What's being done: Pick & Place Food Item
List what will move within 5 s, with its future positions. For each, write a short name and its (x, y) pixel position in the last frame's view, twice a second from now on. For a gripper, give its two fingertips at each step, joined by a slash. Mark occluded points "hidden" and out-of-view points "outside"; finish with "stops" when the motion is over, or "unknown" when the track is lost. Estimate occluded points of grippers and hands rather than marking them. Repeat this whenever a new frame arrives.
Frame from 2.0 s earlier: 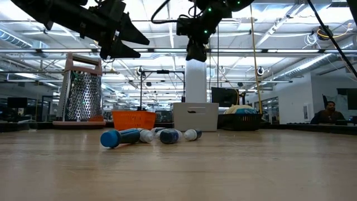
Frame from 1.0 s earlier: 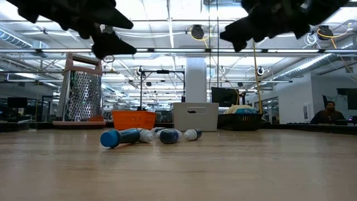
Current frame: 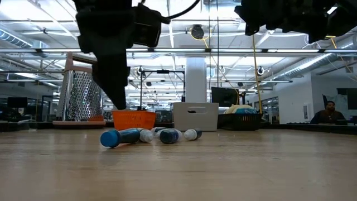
tall bottle with blue cap: (120, 137) (120, 137) (120, 137) (120, 137) (118, 137) (114, 136) (108, 134) (100, 131) stops
robot's left gripper: (124, 106)/(124, 85) (144, 102)/(126, 96) (136, 115)/(105, 124) (119, 126)/(133, 119) (106, 150)/(130, 149) (105, 151)/(116, 152) (109, 127)/(111, 128) (113, 81)/(114, 81) (96, 115)/(99, 121) (83, 126)/(86, 133) (91, 120)/(96, 123)
robot's right gripper: (239, 11)/(233, 16) (239, 12)/(233, 17) (234, 16)/(229, 21) (231, 19)/(227, 24) (231, 20)/(228, 24) (231, 21)/(228, 25) (232, 23)/(228, 28) (234, 21)/(229, 26) (234, 23)/(229, 28) stops

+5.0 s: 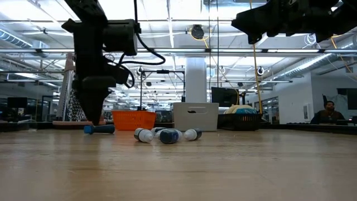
tall bottle with blue cap: (99, 129) (108, 123) (117, 117) (126, 112) (148, 86) (139, 100) (137, 106) hidden hidden hidden hidden
robot's left gripper: (91, 120)/(96, 123) (96, 130)/(104, 131) (97, 134)/(103, 135) (125, 115)/(126, 114) (147, 90)/(148, 90) (139, 104)/(140, 104) (138, 108)/(140, 108) (137, 109)/(139, 108) (134, 107)/(142, 106) (151, 66)/(154, 55) (145, 78)/(127, 73)

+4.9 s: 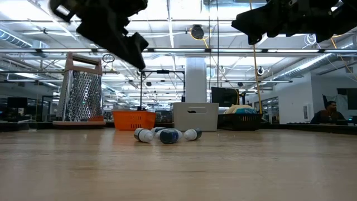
small dark bottle with white cap: (143, 135) (143, 135) (149, 135) (153, 124) (148, 94) (137, 79) (131, 92) (131, 103) hidden hidden hidden
small dark bottle with white cap: (171, 136) (171, 136) (174, 136) (178, 136) (182, 136) stops
robot's left gripper: (143, 67)/(128, 58) (150, 124)/(134, 131) (147, 138)/(133, 144) (149, 138)/(145, 140) (149, 82)/(148, 82) (140, 74)/(141, 74) (131, 97)/(133, 96) (133, 105)/(136, 104) (129, 105)/(138, 104) (153, 82)/(152, 74) (162, 99)/(158, 98)

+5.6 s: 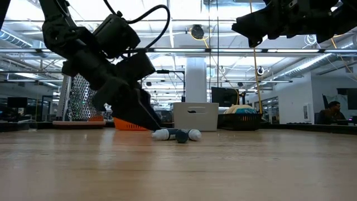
small dark bottle with white cap: (162, 132) (162, 132) (163, 132) (165, 132) (169, 115) (145, 71) (135, 95) hidden hidden hidden hidden
robot's left gripper: (163, 125)/(158, 128) (160, 128)/(157, 130) (156, 132)/(153, 134) (156, 132)/(155, 133) (165, 115)/(164, 115) (144, 73)/(145, 73) (127, 99)/(128, 99) (127, 110)/(131, 110) (136, 99)/(142, 97) (147, 74)/(147, 66) (174, 112)/(181, 113)

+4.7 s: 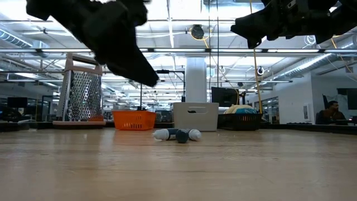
small dark bottle with white cap: (167, 135) (166, 134) (166, 134) (165, 131) (158, 118) (142, 100) (132, 88) hidden hidden hidden hidden
robot's left gripper: (156, 82)/(158, 77) (169, 119)/(176, 122) (157, 130)/(162, 136) (160, 139)/(159, 143) (156, 130)/(156, 131) (138, 76)/(138, 77) (130, 98)/(132, 98) (135, 110)/(138, 110) (129, 114)/(136, 113) (142, 90)/(148, 85) (163, 71)/(160, 60)

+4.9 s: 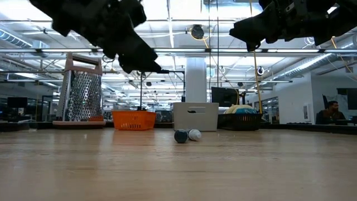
small dark bottle with white cap: (181, 136) (181, 136) (174, 136) (167, 135) (166, 135) (166, 135) (164, 120) (162, 109) hidden hidden hidden
robot's left gripper: (160, 69)/(157, 58) (189, 109)/(189, 106) (180, 131)/(182, 127) (155, 110)/(157, 108) (164, 127)/(161, 133) (172, 135)/(168, 142) (170, 138)/(170, 140) (164, 85)/(164, 85) (144, 81)/(145, 81) (135, 105)/(138, 105) (134, 107)/(139, 106)
robot's right gripper: (232, 34)/(227, 39) (232, 34)/(227, 39) (232, 34)/(227, 39) (232, 34)/(227, 39) (232, 34)/(227, 39) (232, 34)/(228, 39) (232, 34)/(228, 39) (232, 36)/(228, 41) (230, 40)/(227, 45) (228, 43)/(226, 47) (230, 48)/(228, 52)

